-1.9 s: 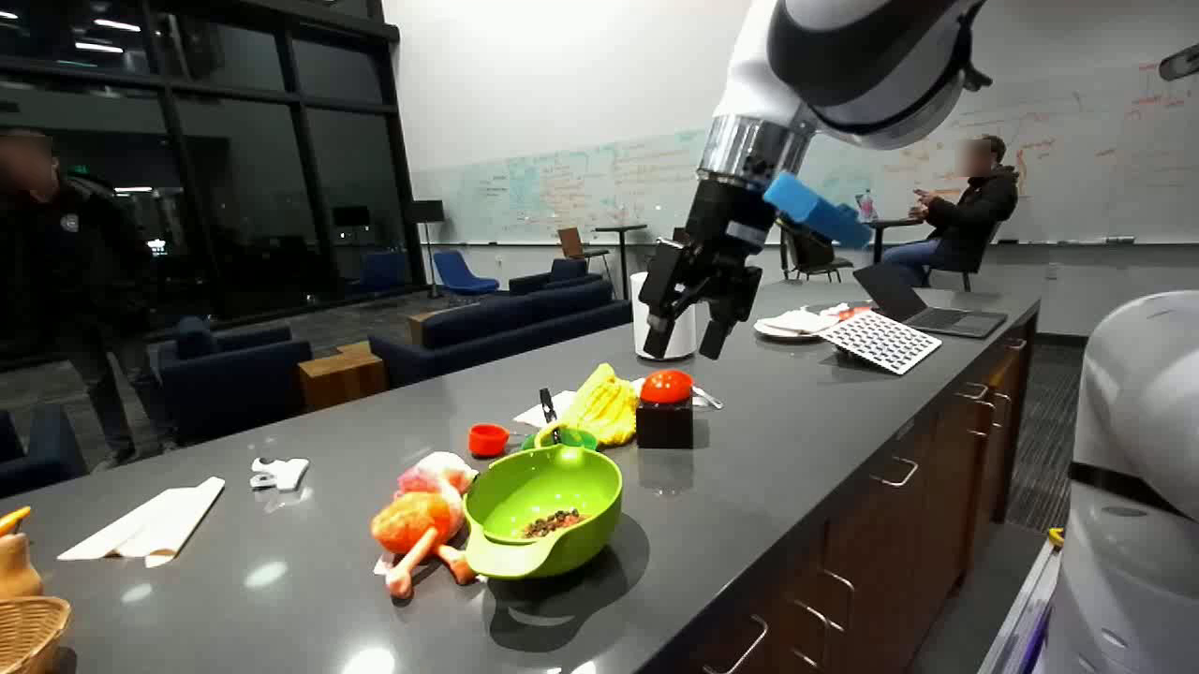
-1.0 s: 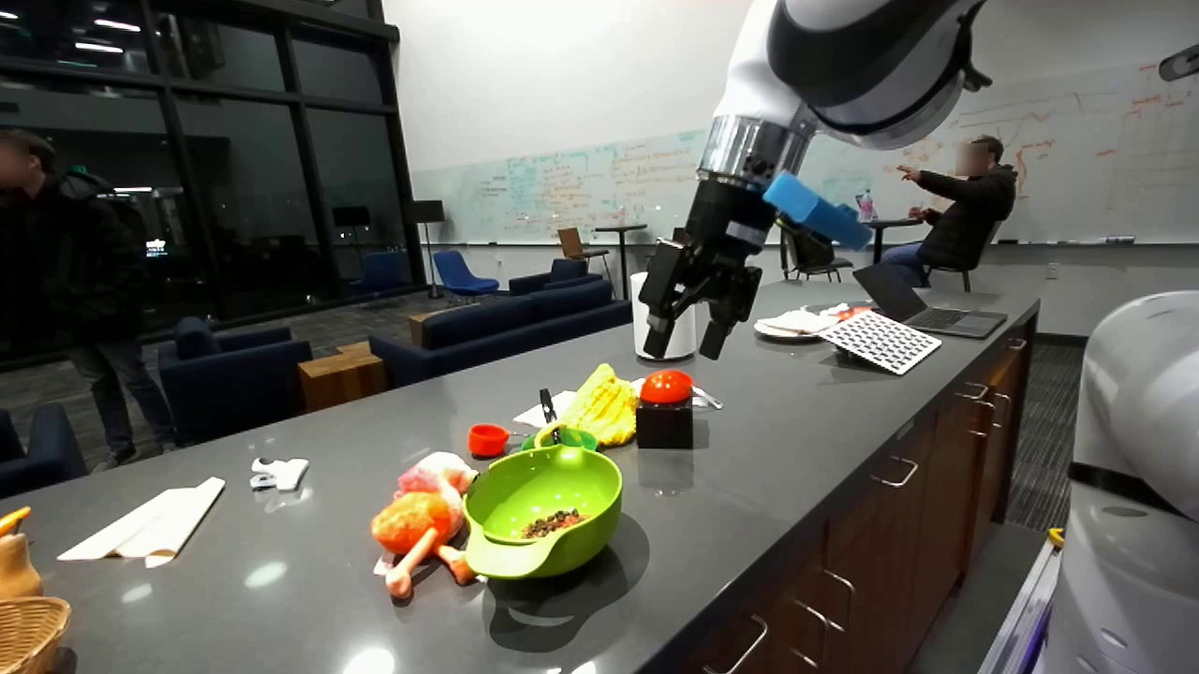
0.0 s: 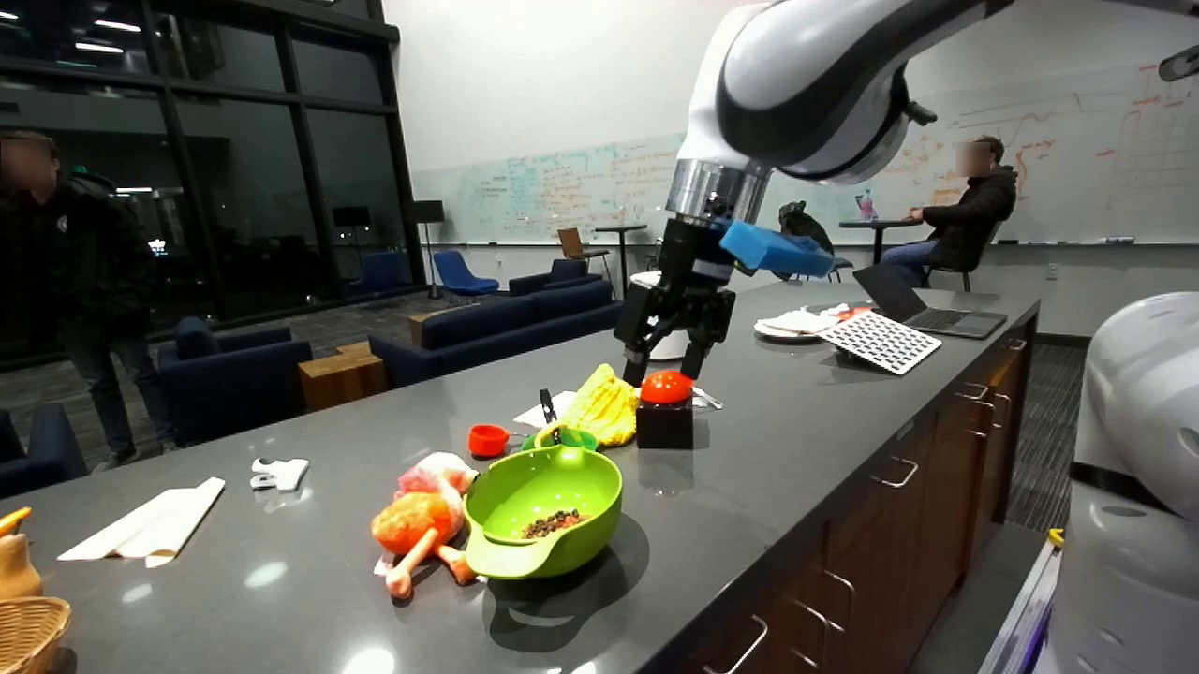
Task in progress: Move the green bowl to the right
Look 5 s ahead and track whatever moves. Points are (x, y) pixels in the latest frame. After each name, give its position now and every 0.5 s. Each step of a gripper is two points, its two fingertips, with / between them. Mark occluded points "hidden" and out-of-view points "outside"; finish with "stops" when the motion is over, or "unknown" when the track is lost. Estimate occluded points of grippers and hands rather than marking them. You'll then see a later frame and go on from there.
gripper: (686, 379)/(634, 385) (659, 384)/(607, 401) (656, 385)/(602, 401) (661, 402)/(608, 420) (652, 420)/(597, 436) (634, 439)/(579, 454) (626, 466)/(571, 482) (631, 486)/(576, 503) (625, 504)/(588, 515) (608, 509)/(597, 512) (601, 502)/(593, 505)

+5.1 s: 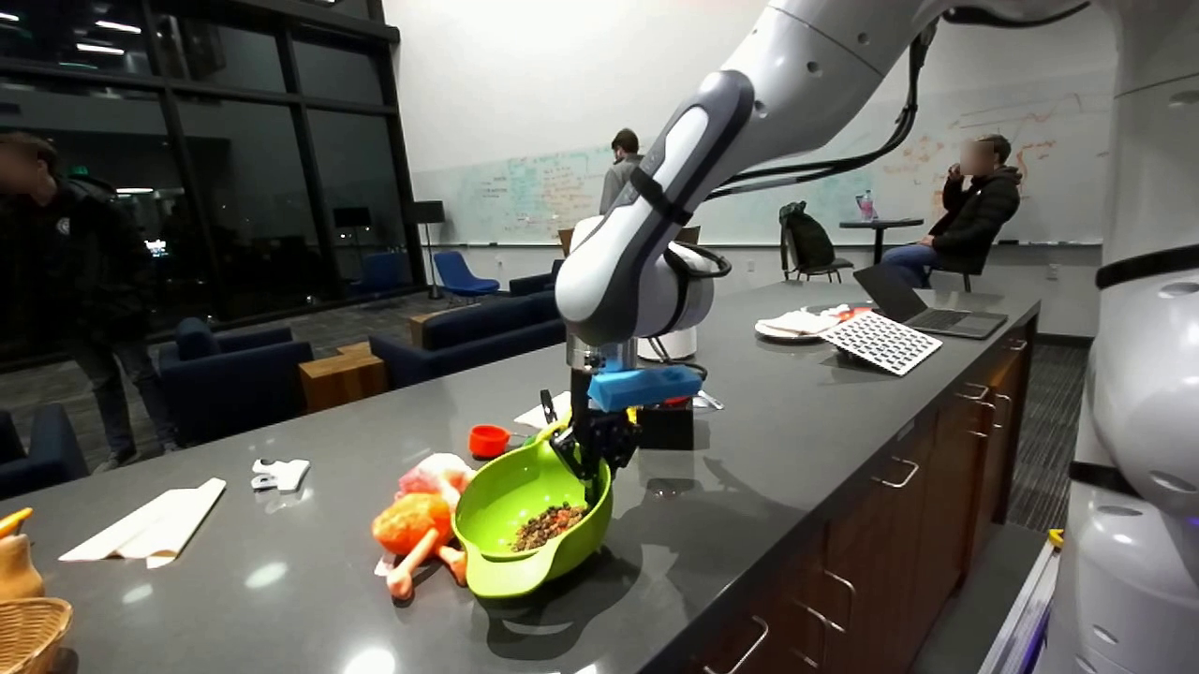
large light green bowl: (532, 515) (534, 498) (540, 466) (602, 421) (663, 388) (708, 372) (729, 368) (743, 380) (757, 391) (766, 402) (765, 413)
gripper: (601, 501)/(592, 503) (603, 488)/(595, 490) (609, 462)/(601, 463) (666, 423)/(657, 424) (724, 399)/(716, 399) (772, 386)/(763, 385) (787, 384)/(779, 383) (796, 385)/(788, 383) (813, 405)/(805, 403) (823, 434)/(815, 431) (813, 454)/(806, 451)

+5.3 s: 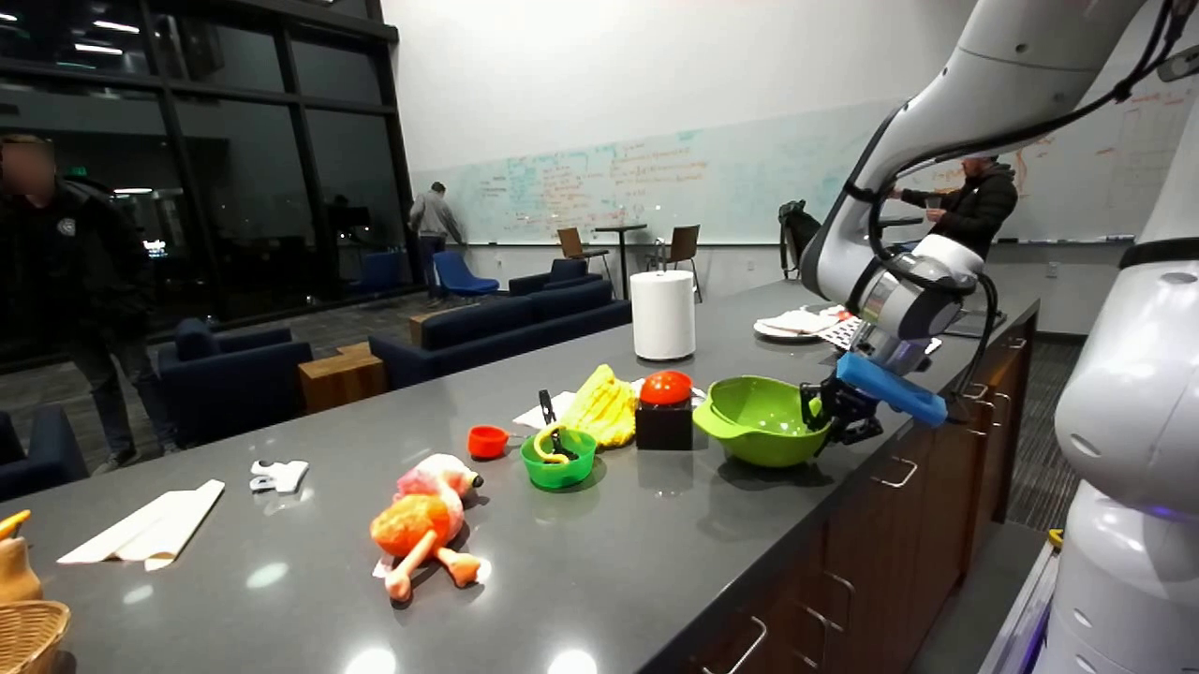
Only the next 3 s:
gripper: (812, 455)/(805, 451) (819, 460)/(789, 444) (839, 458)/(788, 434) (851, 449)/(797, 437) (852, 411)/(796, 409) (840, 345)/(781, 345) (759, 333)/(704, 338)

